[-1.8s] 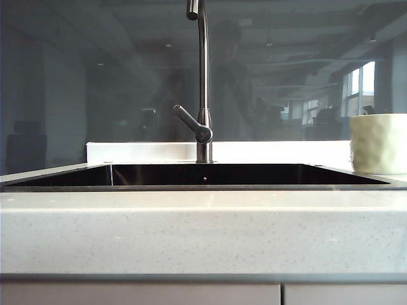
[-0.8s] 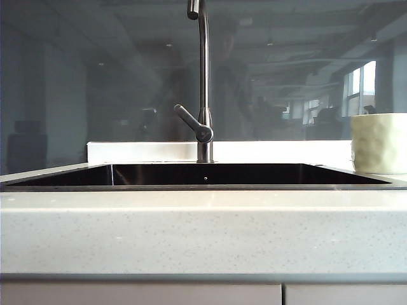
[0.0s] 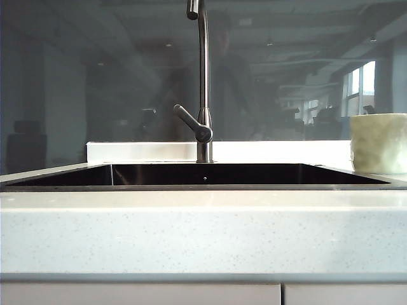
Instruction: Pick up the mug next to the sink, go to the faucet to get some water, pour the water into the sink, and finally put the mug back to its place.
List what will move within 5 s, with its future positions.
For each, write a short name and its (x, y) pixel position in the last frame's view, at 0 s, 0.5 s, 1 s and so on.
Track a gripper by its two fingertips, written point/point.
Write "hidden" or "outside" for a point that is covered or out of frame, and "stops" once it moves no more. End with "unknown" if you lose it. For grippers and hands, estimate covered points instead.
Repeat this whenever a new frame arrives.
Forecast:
pale yellow mug: (382, 144) (382, 144) (382, 144) (382, 144) (381, 143) (329, 97) (266, 48) (242, 48) (237, 52) (237, 51) (233, 51)
robot's left gripper: outside outside outside outside outside outside outside (104, 89)/(106, 87) (142, 125)/(151, 109) (161, 123)/(172, 106) (164, 108)/(174, 92)
robot's right gripper: outside outside outside outside outside (398, 82)/(402, 82) (282, 48)/(286, 50) (273, 53)/(276, 54) (269, 53)/(272, 54) stops

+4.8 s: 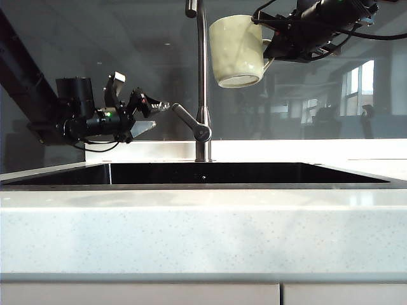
pale yellow mug: (237, 51) (224, 49) (211, 46) (207, 41) (206, 43) (207, 43) (205, 41) stops
robot's left gripper: (159, 118)/(171, 101) (168, 102)/(177, 86) (183, 107)/(192, 93) (186, 107)/(195, 93) (188, 108)/(194, 94) (183, 108)/(189, 95) (184, 108)/(189, 95) (183, 106)/(189, 94) (184, 107)/(188, 95) (171, 104)/(185, 96) (171, 111)/(186, 104)
robot's right gripper: (269, 53)/(272, 55) (253, 48)/(256, 49) (243, 42)/(246, 43) (238, 42)/(241, 43) (237, 41)/(240, 42) (238, 41)/(242, 42) (237, 42)/(240, 43) stops

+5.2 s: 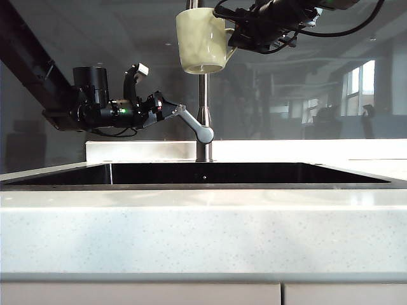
pale yellow mug: (202, 41) (202, 41) (203, 42) (210, 46) (224, 55) (242, 55) (257, 49) (260, 41) (260, 37) (281, 52) (330, 72)
robot's left gripper: (171, 111)/(186, 105) (169, 111)/(185, 105) (163, 107)/(183, 103) (166, 108)/(182, 102) (173, 90)/(177, 79) (160, 95)/(161, 80) (160, 94)/(161, 82) (160, 83)/(160, 83) (160, 80)/(159, 80) (159, 79)/(159, 79) (156, 70)/(156, 69)
robot's right gripper: (234, 41)/(237, 42) (234, 41)/(237, 42) (234, 41)/(237, 43) (238, 43)/(241, 44) (253, 51)/(256, 51) (262, 43)/(265, 43) (267, 13)/(269, 10) (245, 7)/(245, 3) (238, 3)/outside (269, 12)/(271, 9) (356, 52)/(360, 52)

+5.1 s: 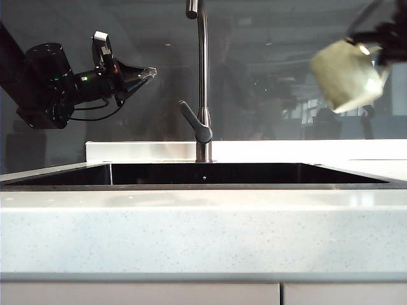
pale yellow mug: (348, 75) (384, 114) (382, 130) (383, 136) (380, 140) (369, 142) (362, 142) stops
robot's left gripper: (156, 70)/(156, 69) (155, 67)/(155, 67) (155, 67)/(155, 66) (155, 66)/(155, 66) (156, 66)/(156, 66) (155, 66)/(155, 66) (157, 66)/(157, 66) (157, 66)/(157, 66) (157, 66)/(157, 66) (157, 66)/(157, 66) (142, 61)/(142, 61)
robot's right gripper: (376, 58)/(380, 57) outside outside outside outside outside (404, 130)/outside (405, 132)/outside (401, 131)/outside (406, 137)/outside outside

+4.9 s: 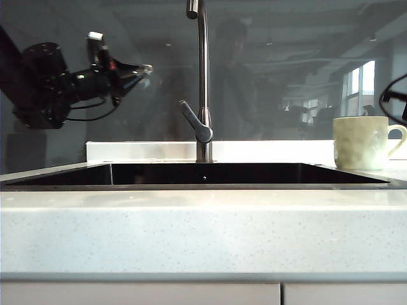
robot's left gripper: (151, 66)/(151, 66) outside outside outside outside outside outside stops
robot's right gripper: outside outside outside outside outside (406, 20)/(406, 20) (406, 19)/(406, 20) (406, 19)/(406, 20) outside outside outside

